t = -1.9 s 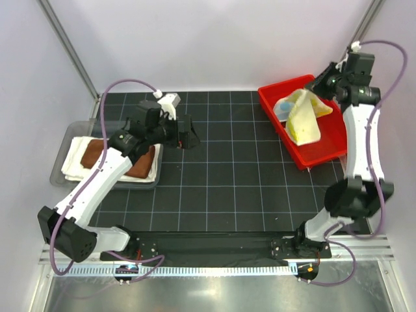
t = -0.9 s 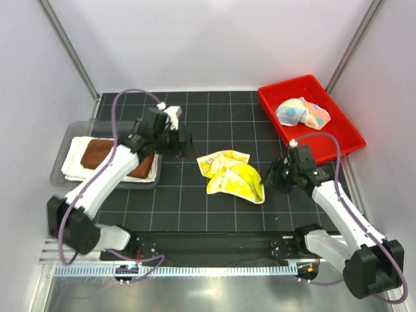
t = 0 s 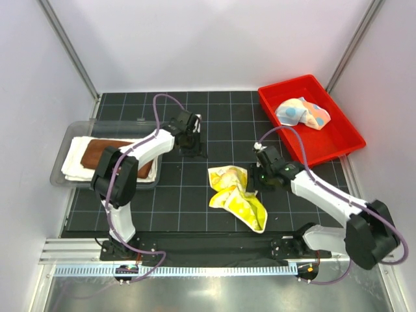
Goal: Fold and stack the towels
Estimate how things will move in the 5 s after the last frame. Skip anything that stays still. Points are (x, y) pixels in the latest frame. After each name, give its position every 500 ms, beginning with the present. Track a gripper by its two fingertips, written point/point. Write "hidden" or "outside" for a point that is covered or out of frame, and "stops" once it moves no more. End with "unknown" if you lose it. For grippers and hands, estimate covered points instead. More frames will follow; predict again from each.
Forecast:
yellow crocodile-print towel: (237, 196) (238, 195) (237, 195) (237, 195) (238, 196) (235, 178) (233, 168) (228, 169) (218, 156) (223, 175) (225, 165)
robot's left gripper: (195, 157)/(207, 157) (206, 169)/(218, 170) (203, 168)/(214, 168) (202, 172)/(213, 172) (211, 172)/(213, 172) (210, 172)/(210, 172) (190, 138)/(190, 138) (193, 144)/(193, 144) (180, 105)/(180, 105) (170, 156)/(170, 156) (180, 113)/(180, 113)
robot's right gripper: (247, 190)/(258, 189) (256, 176)/(267, 179) (255, 172)/(260, 174) (258, 173)/(258, 174) (258, 175)/(259, 175) (259, 171)/(260, 171) (273, 134)/(273, 134) (277, 140)/(278, 140) (249, 103)/(249, 103) (267, 168)/(267, 167) (267, 98)/(268, 98)

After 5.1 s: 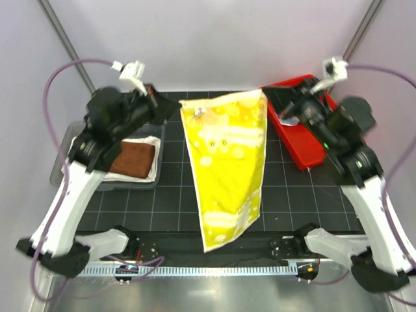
yellow crocodile-print towel: (226, 162) (217, 152) (217, 146) (218, 159) (218, 165) (218, 166) (218, 167) (218, 170) (219, 172) (219, 174) (220, 175)
robot's left gripper: (181, 103)/(181, 103) (186, 99)/(186, 99) (187, 100)/(187, 100) (188, 128)/(188, 128) (190, 150)/(190, 150) (189, 159)/(189, 159) (191, 168)/(191, 168) (192, 169)/(192, 169) (191, 176)/(191, 176) (192, 171)/(192, 171) (192, 185)/(192, 185)
robot's right gripper: (263, 86)/(264, 86) (235, 101)/(235, 101) (238, 94)/(238, 94) (243, 121)/(244, 121) (246, 141)/(246, 141) (246, 152)/(246, 152) (247, 159)/(247, 159) (245, 161)/(245, 161) (248, 169)/(248, 169) (249, 163)/(249, 163) (249, 179)/(250, 179)

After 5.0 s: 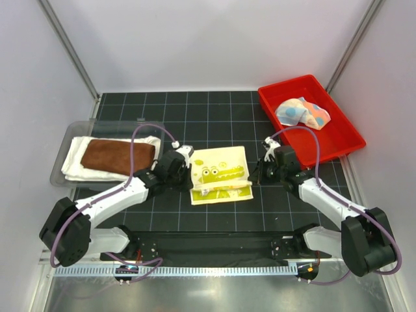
robot's left gripper: (192, 185)/(192, 185) (185, 183)/(194, 184) (189, 190)/(196, 191) (195, 187)/(201, 188) (196, 204)/(202, 206) (195, 183)/(205, 184) (193, 154)/(200, 155) (189, 141)/(196, 143) (190, 150)/(195, 152) (192, 148)/(195, 150) (193, 150)/(194, 150)
robot's right gripper: (249, 178)/(250, 178) (250, 184)/(255, 185) (249, 190)/(253, 191) (249, 189)/(252, 190) (250, 196)/(254, 197) (249, 186)/(257, 188) (240, 151)/(245, 152) (240, 147)/(248, 147) (242, 145)/(248, 143) (241, 147)/(245, 145) (245, 146)/(245, 146)

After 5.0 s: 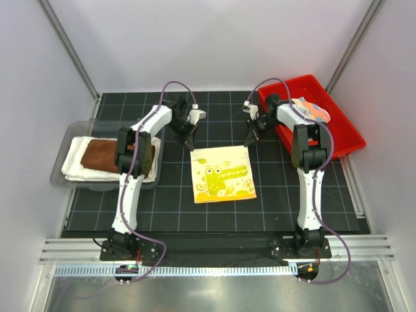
yellow crocodile-print towel: (223, 175) (220, 164) (220, 151) (220, 153) (220, 156) (220, 160) stops
robot's left gripper: (193, 150)/(194, 150) (194, 139)/(194, 139) (193, 125)/(193, 125) (193, 134)/(193, 134) (193, 139)/(193, 139) (193, 157)/(193, 157) (193, 163)/(193, 163) (190, 164)/(193, 167) (198, 167)/(202, 168) (195, 165)/(200, 166) (192, 152)/(198, 152)
robot's right gripper: (245, 146)/(245, 146) (247, 138)/(247, 138) (249, 127)/(249, 127) (250, 129)/(250, 129) (250, 139)/(250, 139) (250, 151)/(250, 151) (250, 163)/(250, 163) (247, 165)/(253, 163) (235, 163)/(240, 163) (237, 166)/(242, 167) (244, 158)/(248, 159)

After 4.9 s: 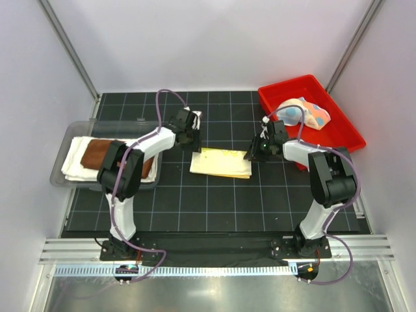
yellow crocodile-print towel: (221, 162) (221, 161) (220, 161) (220, 161) (221, 161) (222, 162) (224, 163) (224, 163) (223, 164) (217, 169) (213, 167)
robot's left gripper: (194, 151)/(200, 151) (190, 146)/(199, 146) (187, 168)/(196, 167) (187, 163)/(198, 162) (193, 161)/(198, 160) (198, 163)/(198, 163) (192, 166)/(201, 164) (195, 166)/(201, 164) (198, 165)/(198, 165) (190, 169)/(190, 169) (189, 162)/(189, 162)
robot's right gripper: (244, 158)/(249, 159) (243, 155)/(247, 156) (243, 176)/(246, 177) (243, 176)/(246, 176) (243, 176)/(246, 176) (242, 173)/(247, 174) (240, 163)/(246, 163) (239, 169)/(245, 170) (240, 166)/(246, 167) (236, 162)/(253, 164) (239, 158)/(257, 160)

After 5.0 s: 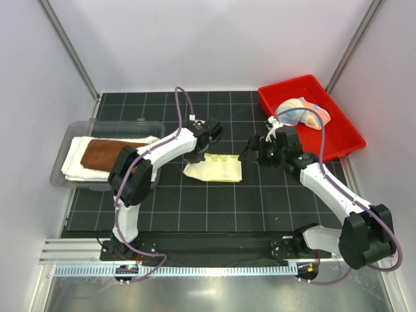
yellow crocodile-print towel: (214, 168) (186, 160) (158, 152) (140, 151) (133, 155) stops
pastel polka-dot towel: (302, 113) (302, 113) (302, 113) (302, 113) (302, 113) (302, 113) (302, 113) (302, 113) (302, 113) (300, 111) (249, 111)
robot's left gripper: (189, 162)/(190, 162) (166, 148)/(166, 148) (131, 141)/(132, 141) (111, 147)/(111, 147) (104, 152)/(104, 152) (90, 142)/(103, 140) (146, 148)/(157, 145) (148, 143)/(159, 140) (153, 129)/(176, 128) (163, 136)/(185, 139) (168, 125)/(190, 128)
robot's right gripper: (239, 158)/(257, 160) (240, 157)/(259, 159) (240, 157)/(258, 158) (241, 157)/(259, 158) (242, 156)/(261, 157) (243, 153)/(262, 155) (242, 140)/(262, 143) (244, 140)/(264, 143) (272, 108)/(291, 119) (299, 110)/(303, 114) (273, 81)/(274, 82)

